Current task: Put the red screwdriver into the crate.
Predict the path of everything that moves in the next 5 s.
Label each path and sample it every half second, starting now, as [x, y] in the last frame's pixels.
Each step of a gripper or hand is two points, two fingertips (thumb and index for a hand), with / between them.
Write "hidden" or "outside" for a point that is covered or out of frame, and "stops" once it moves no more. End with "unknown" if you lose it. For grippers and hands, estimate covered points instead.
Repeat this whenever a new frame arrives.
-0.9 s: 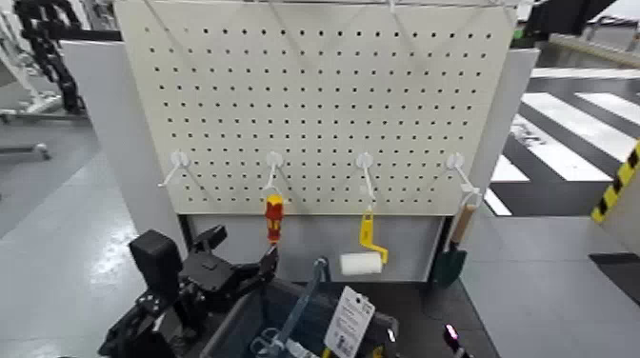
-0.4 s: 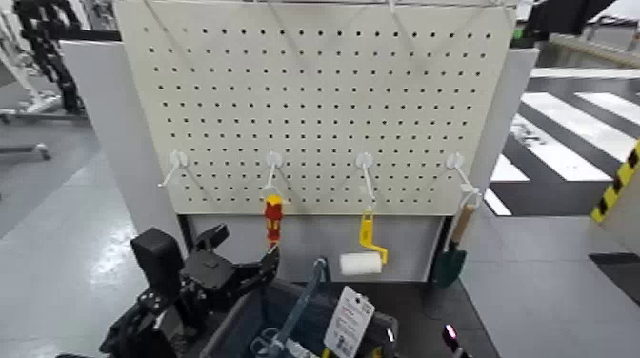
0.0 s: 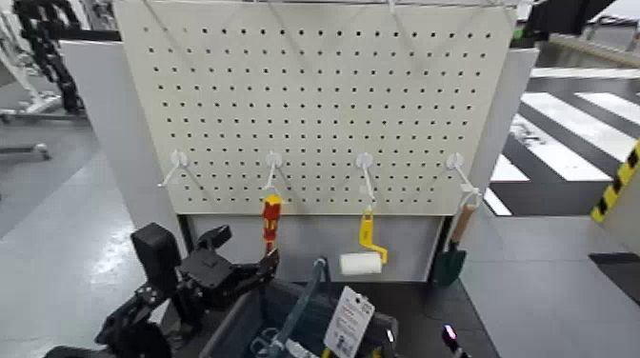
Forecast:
red and yellow screwdriver: [270, 228] [273, 228] [273, 228] [271, 228] [274, 229] [277, 231] [279, 232] [279, 229] [269, 236] [266, 258] [274, 284]
robot's left gripper: [229, 234]/[275, 257] [231, 232]/[270, 256] [241, 222]/[275, 248] [253, 218]/[281, 245] [268, 217]/[289, 238] [282, 226]/[287, 231] [283, 226]/[288, 231] [289, 221]/[294, 226] [274, 230]/[279, 235] [271, 257]/[277, 261] [285, 283]/[290, 286]

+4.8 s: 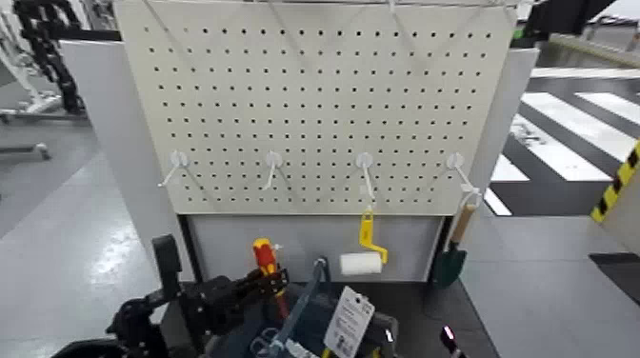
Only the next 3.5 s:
red and yellow screwdriver: [270, 273] [281, 302] [292, 330] hidden hidden hidden hidden hidden
orange remote with red strap: hidden hidden hidden hidden hidden [51, 222] [56, 222] [53, 235]
hand on the left: outside outside outside outside outside [61, 214]/[48, 229] [66, 215]/[53, 229] [59, 227]/[47, 242]
robot's left gripper: [279, 273]/[284, 277] [296, 291]/[301, 293] [290, 289]/[301, 292] [272, 278]/[291, 285] [237, 243]/[271, 256] [198, 278]/[246, 286] [176, 319]/[233, 324] [169, 334]/[229, 338]

